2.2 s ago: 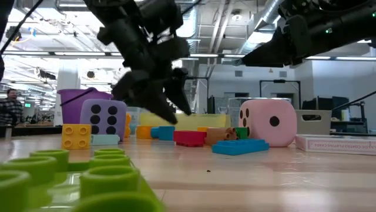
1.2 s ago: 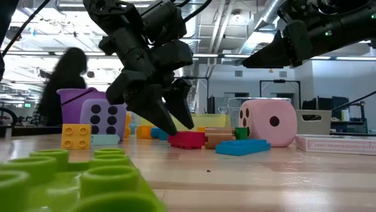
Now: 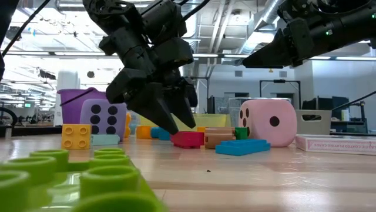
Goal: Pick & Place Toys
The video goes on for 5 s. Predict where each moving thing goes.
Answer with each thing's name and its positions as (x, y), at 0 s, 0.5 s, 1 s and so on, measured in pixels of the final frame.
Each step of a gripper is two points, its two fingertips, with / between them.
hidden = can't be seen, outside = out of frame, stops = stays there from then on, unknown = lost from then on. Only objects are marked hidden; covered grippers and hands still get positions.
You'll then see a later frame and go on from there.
red toy brick: (187, 140) (185, 136) (177, 127) (184, 134) (253, 84) hidden hidden hidden hidden hidden hidden
brown toy block: (220, 138) (220, 138) (220, 138) (220, 138) (304, 120) hidden hidden hidden hidden hidden hidden
flat blue toy brick: (243, 147) (243, 147) (243, 147) (243, 147) (348, 160) hidden hidden hidden hidden hidden hidden
robot's left gripper: (192, 127)/(175, 133) (182, 134)/(164, 138) (178, 136)/(160, 138) (178, 134)/(172, 135) (187, 124)/(187, 124) (188, 80)/(188, 80) (189, 57)/(188, 54) (190, 97)/(188, 94) (195, 110)/(195, 112) (201, 125)/(199, 129) (204, 124)/(204, 123)
robot's right gripper: (243, 64)/(245, 66) (243, 64)/(245, 66) (243, 64)/(245, 66) (243, 64)/(245, 66) (243, 64)/(245, 66) (243, 65)/(246, 68) (243, 65)/(246, 68) (243, 65)/(246, 68) (244, 65)/(246, 69) (245, 70)/(247, 74) (244, 69)/(247, 74)

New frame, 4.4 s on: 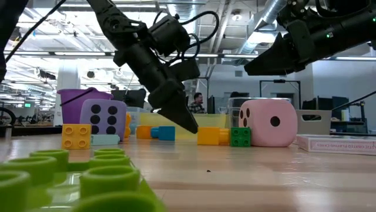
orange toy block: (213, 136) (216, 136) (216, 136) (216, 136) (216, 136) (204, 111) (175, 48) (140, 74) (126, 94) hidden hidden
robot's left gripper: (197, 127)/(196, 131) (204, 124)/(204, 123) (205, 123)/(205, 123) (206, 133)/(211, 137) (210, 142)/(220, 143) (214, 116)/(221, 113) (167, 54)/(176, 53) (133, 76)/(144, 80) (119, 95)/(130, 104) (123, 101)/(135, 108) (142, 109)/(149, 106)

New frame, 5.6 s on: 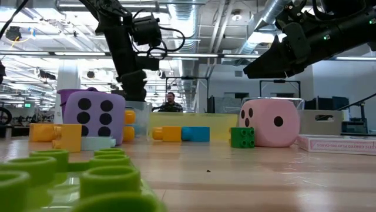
robot's left gripper: (138, 106)/(141, 110) (123, 103)/(126, 111) (136, 93)/(137, 103) (131, 102)/(128, 110) (134, 110)/(126, 121) (148, 97)/(143, 109) (119, 58)/(124, 68) (98, 58)/(98, 58) (91, 69)/(91, 69) (93, 75)/(93, 75) (95, 85)/(95, 85)
robot's right gripper: (244, 72)/(248, 77) (244, 72)/(248, 77) (244, 73)/(248, 78) (244, 74)/(248, 78) (240, 82)/(247, 83) (241, 87)/(248, 89) (240, 85)/(248, 87) (238, 79)/(245, 82) stops

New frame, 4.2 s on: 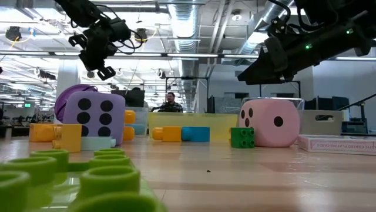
robot's left gripper: (90, 69)/(90, 69) (94, 79)/(94, 79) (98, 89)/(98, 89) (102, 89)/(103, 89) (101, 87)/(110, 91) (99, 79)/(111, 84) (89, 80)/(100, 87) (87, 88)/(99, 96) (94, 94)/(106, 99) (104, 99)/(110, 101) (110, 100)/(114, 101)

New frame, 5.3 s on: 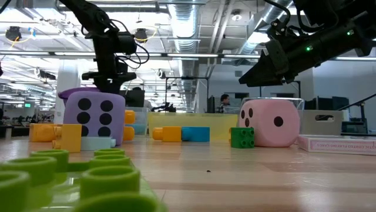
robot's left gripper: (110, 100)/(116, 101) (108, 100)/(120, 101) (115, 98)/(124, 100) (120, 96)/(128, 98) (125, 93)/(133, 96) (149, 90)/(156, 87) (167, 86)/(168, 82) (164, 122)/(164, 122) (176, 118)/(176, 118) (180, 111)/(180, 111) (184, 86)/(184, 86)
robot's right gripper: (239, 82)/(247, 86) (239, 82)/(247, 86) (239, 82)/(247, 86) (240, 83)/(247, 86) (240, 83)/(247, 86) (240, 83)/(247, 87) (238, 85)/(247, 89) (239, 86)/(248, 90) (239, 87)/(248, 90) (243, 92)/(252, 94) (263, 102)/(268, 103)

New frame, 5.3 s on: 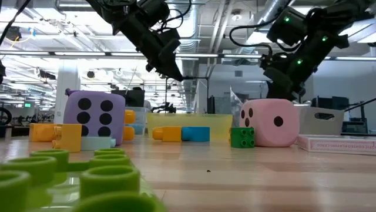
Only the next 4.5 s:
robot's left gripper: (182, 79)/(182, 79) (180, 82)/(180, 82) (178, 84)/(178, 84) (178, 84)/(178, 84) (178, 84)/(178, 84) (178, 84)/(178, 84) (179, 84)/(179, 84) (196, 46)/(196, 46) (205, 21)/(205, 21) (205, 23)/(205, 23)
robot's right gripper: (262, 113)/(266, 113) (247, 91)/(250, 92) (262, 94)/(263, 95) (271, 118)/(272, 117) (271, 116)/(271, 116) (266, 110)/(266, 110) (262, 64)/(262, 64) (317, 48)/(317, 48) (353, 58)/(349, 66) (324, 84)/(323, 84)

